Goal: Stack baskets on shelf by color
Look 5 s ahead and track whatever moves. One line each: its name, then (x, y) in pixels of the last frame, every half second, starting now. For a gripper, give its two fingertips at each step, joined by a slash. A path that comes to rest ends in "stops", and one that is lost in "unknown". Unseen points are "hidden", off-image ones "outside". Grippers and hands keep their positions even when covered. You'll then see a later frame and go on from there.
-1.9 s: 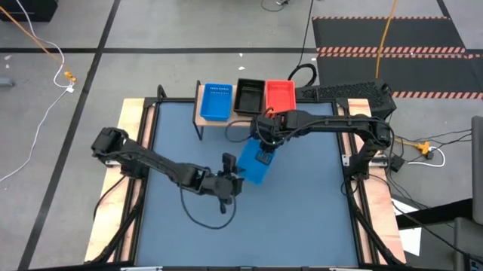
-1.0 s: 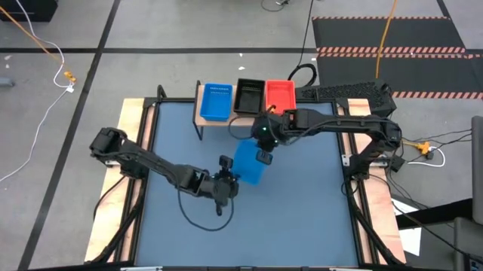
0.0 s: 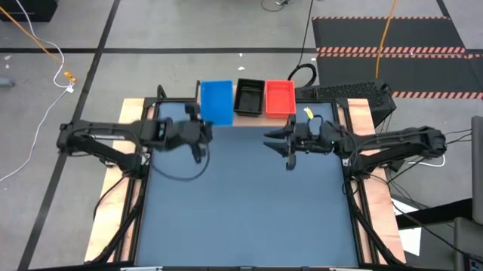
blue plastic basket: (217, 102) (214, 93) (217, 97) (217, 100) (217, 98) (217, 98) (219, 96) stops
blue plastic basket: hidden (216, 102) (216, 102) (216, 102) (216, 100) (216, 100) (219, 98) stops
robot's left gripper: (214, 124)/(214, 124) (208, 111)/(208, 111) (210, 112)/(210, 113) (208, 103)/(209, 111) (207, 99)/(211, 108) (195, 100)/(200, 109) (196, 101)/(202, 109) (210, 97)/(215, 106) (213, 81)/(218, 89) (208, 86)/(213, 94) (208, 94)/(212, 102)

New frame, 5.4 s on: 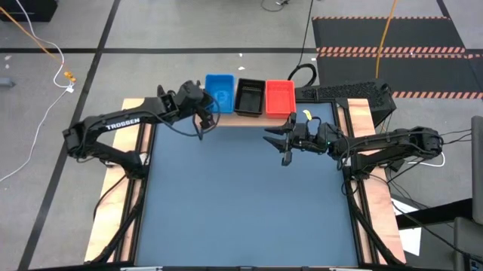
robot's left gripper: (208, 97)/(213, 106) (202, 93)/(207, 101) (224, 89)/(229, 97) (236, 87)/(242, 95) (239, 98)/(243, 107) (237, 95)/(241, 103) (235, 95)/(239, 104) (239, 98)/(242, 107) (232, 94)/(236, 102) (217, 119)/(218, 123) (195, 133)/(195, 133)
robot's right gripper: (263, 136)/(265, 129) (263, 136)/(265, 129) (265, 134)/(266, 127) (270, 133)/(271, 126) (271, 134)/(272, 127) (271, 134)/(272, 127) (271, 134)/(272, 127) (271, 134)/(272, 127) (271, 134)/(272, 127) (277, 140)/(277, 140) (302, 155)/(302, 155)

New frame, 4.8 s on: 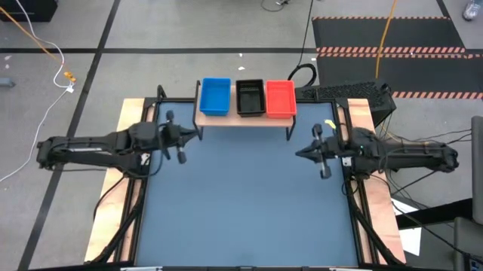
robot's left gripper: (201, 131)/(201, 132) (190, 138)/(191, 139) (192, 149)/(192, 149) stops
robot's right gripper: (294, 153)/(294, 153) (308, 157)/(308, 157) (302, 153)/(302, 153) stops

